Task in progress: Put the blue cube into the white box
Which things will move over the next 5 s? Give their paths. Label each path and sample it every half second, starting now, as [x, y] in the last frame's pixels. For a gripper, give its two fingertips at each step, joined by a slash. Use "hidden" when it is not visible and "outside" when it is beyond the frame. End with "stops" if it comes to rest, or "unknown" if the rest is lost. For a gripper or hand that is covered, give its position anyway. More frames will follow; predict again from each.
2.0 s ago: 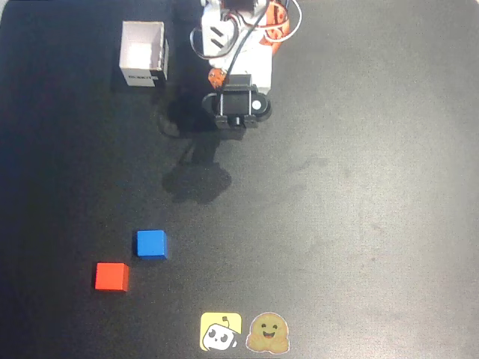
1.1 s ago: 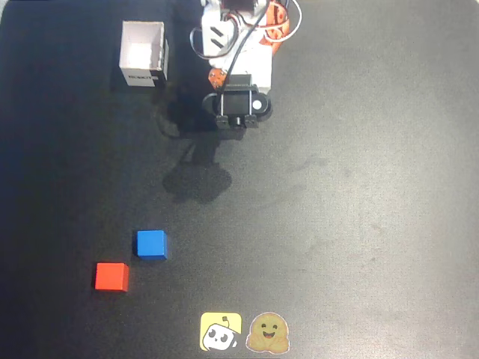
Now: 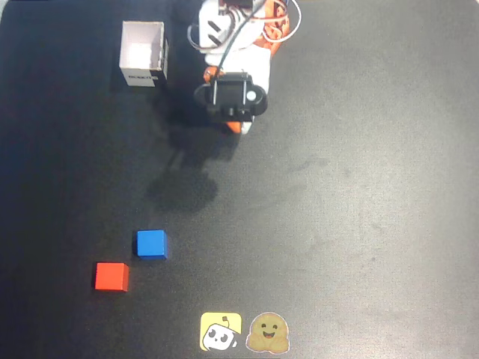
gripper: [233, 139]/[233, 139] [181, 172]/[181, 172] [151, 216]/[151, 216] [144, 230]/[145, 228] [140, 245]/[143, 234] [154, 252]/[161, 231] [159, 257]/[168, 227] [164, 256]/[173, 225] [166, 253]/[175, 222] [164, 259]/[173, 227] [162, 263]/[168, 242]

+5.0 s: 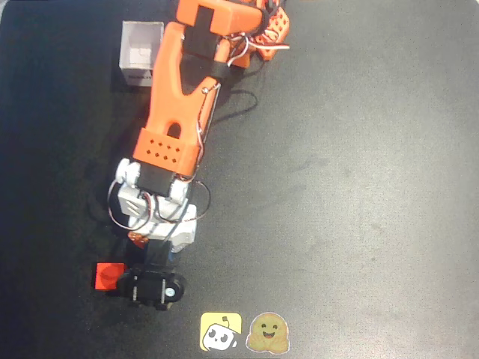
blue cube: [158, 246] [154, 239] [131, 186] [126, 85] [131, 60] [135, 34] [139, 15] [139, 24] [138, 33] [138, 41] [142, 47]
gripper: [162, 263]/[168, 242] [158, 255]/[163, 237] [131, 204]/[139, 186] [124, 115]/[133, 100] [123, 71]/[135, 59] [126, 54]/[140, 45] [123, 31]/[138, 23] [123, 36]/[138, 28] [131, 46]/[146, 38] [134, 52]/[149, 43] [129, 51]/[147, 40]

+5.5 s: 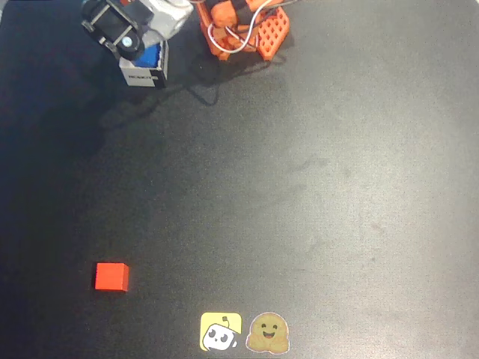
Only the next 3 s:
gripper: [119, 49]/[119, 49] [137, 112]/[137, 111] [222, 145]/[222, 145] [239, 132]/[239, 132] [238, 128]/[238, 128] stops

